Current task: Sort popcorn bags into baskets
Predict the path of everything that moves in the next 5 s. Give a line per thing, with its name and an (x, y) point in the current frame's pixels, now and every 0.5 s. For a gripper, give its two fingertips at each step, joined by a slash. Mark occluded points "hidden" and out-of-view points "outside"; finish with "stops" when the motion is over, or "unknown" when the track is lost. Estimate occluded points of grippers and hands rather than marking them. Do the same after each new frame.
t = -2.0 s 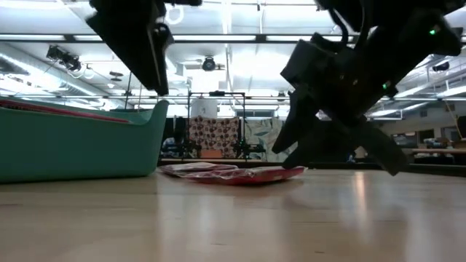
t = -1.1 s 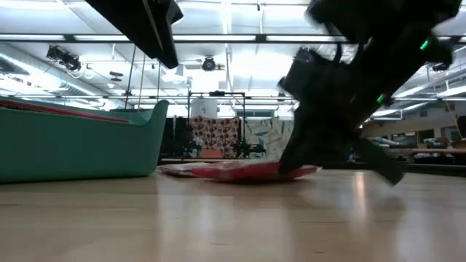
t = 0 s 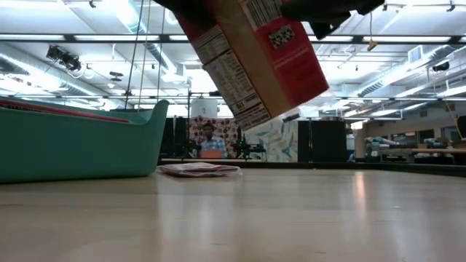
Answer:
red popcorn bag: (251, 52) (247, 46) (227, 37) (144, 19) (101, 26) (88, 56) (75, 86) (64, 110) stops
robot's left gripper: (223, 33)/(214, 26) (222, 28)/(215, 20) (213, 28)/(210, 26) outside (94, 13)/(90, 13) (89, 56)/(86, 56) (70, 71)/(65, 72) (62, 54)/(39, 48) (107, 32)/(95, 18) (140, 37)/(132, 25) (149, 29)/(142, 16)
robot's right gripper: (282, 14)/(282, 14) outside outside outside (291, 3)/(287, 12) outside outside outside/(283, 1) (294, 18)/(290, 28) (434, 111)/(416, 117) outside

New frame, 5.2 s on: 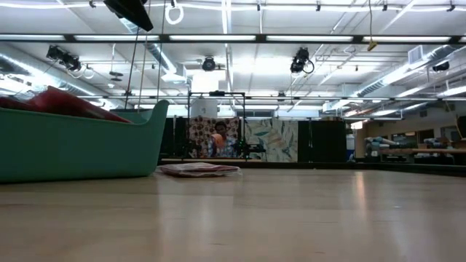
red popcorn bag: hidden hidden hidden hidden hidden hidden hidden (421, 45) (318, 46) (238, 53) (217, 18)
robot's left gripper: (150, 28)/(143, 15) (151, 28)/(144, 14) (152, 28)/(145, 15) (156, 29)/(148, 18) (155, 29)/(148, 18) (155, 29)/(148, 18) (167, 29)/(156, 20) (191, 16)/(163, 9) outside outside outside
robot's right gripper: outside outside outside outside outside outside outside outside (347, 23)/(345, 23) (265, 43)/(264, 43) outside

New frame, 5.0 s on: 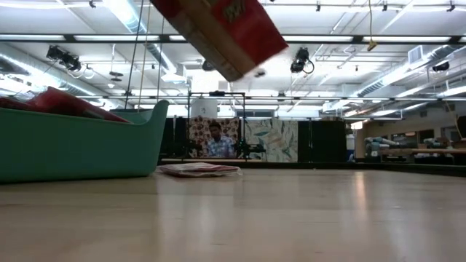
red popcorn bag: (217, 18) (215, 7) (176, 7) (127, 32) (99, 60) (92, 78) (85, 94) (80, 106) stops
robot's left gripper: outside outside outside (105, 14)/(102, 15) (86, 52)/(83, 54) (84, 75)/(79, 77) (68, 62)/(51, 63) (113, 44)/(106, 39) (149, 16)/(147, 6) (152, 15)/(150, 5) (153, 15)/(151, 5)
robot's right gripper: outside outside outside outside outside outside outside (287, 8)/(282, 18) (240, 71)/(241, 75) (194, 138)/(197, 134) (173, 172)/(182, 158)

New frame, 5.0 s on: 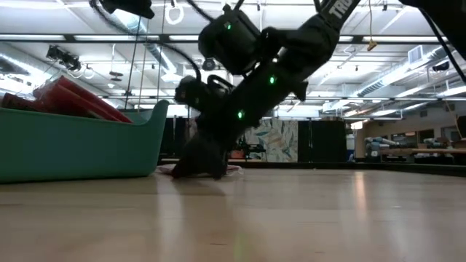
red popcorn bag: (199, 170) (199, 169) (205, 164) (222, 144) (223, 125) (224, 119) (220, 111) (188, 79) (119, 45) (112, 65) (112, 68)
robot's left gripper: (153, 15)/(151, 5) (150, 14)/(147, 4) (147, 13)/(140, 3) (165, 40)/(153, 37) (186, 59)/(177, 61) (212, 101)/(210, 107) (212, 113)/(211, 114) (194, 64)/(193, 64) (120, 35)/(120, 34) (106, 65)/(106, 64) (110, 66)/(110, 65)
robot's right gripper: (173, 172)/(182, 158) (188, 180)/(192, 174) (216, 157)/(216, 157) (229, 117)/(229, 117) (230, 75)/(230, 75) (226, 61)/(226, 61) (225, 58)/(225, 58) (274, 6)/(273, 11) (305, 33)/(304, 37) (306, 28)/(305, 32) (305, 27)/(304, 32)

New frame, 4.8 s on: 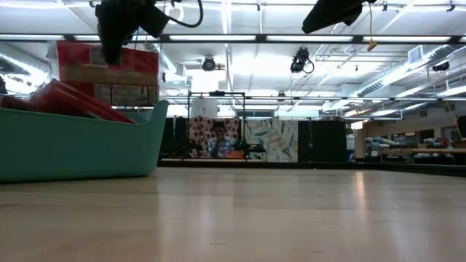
red popcorn bag: (108, 77) (118, 53) (129, 29) (141, 13) (155, 8) (170, 4) (157, 22) (127, 55) (96, 87) (86, 102) (86, 102)
robot's left gripper: (110, 66)/(110, 65) (110, 51)/(109, 51) (117, 36)/(115, 35) outside outside outside outside outside outside outside outside
robot's right gripper: (305, 27)/(304, 32) (303, 25)/(303, 30) outside (189, 8)/(197, 14) outside outside (185, 28)/(186, 28) (128, 51)/(129, 50) (110, 100)/(112, 95) (119, 85)/(126, 74) (145, 72)/(149, 67)

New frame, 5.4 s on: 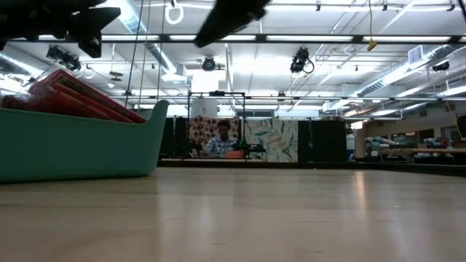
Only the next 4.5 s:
robot's left gripper: (118, 6)/outside (115, 21)/(103, 7) (108, 14)/(105, 10) (108, 15)/(107, 14) (112, 24)/(111, 24) stops
robot's right gripper: (195, 44)/(197, 45) (274, 1)/(272, 13) (330, 22)/(326, 31) (348, 45)/(346, 51) (361, 45)/(358, 51) (358, 61)/(356, 67) stops

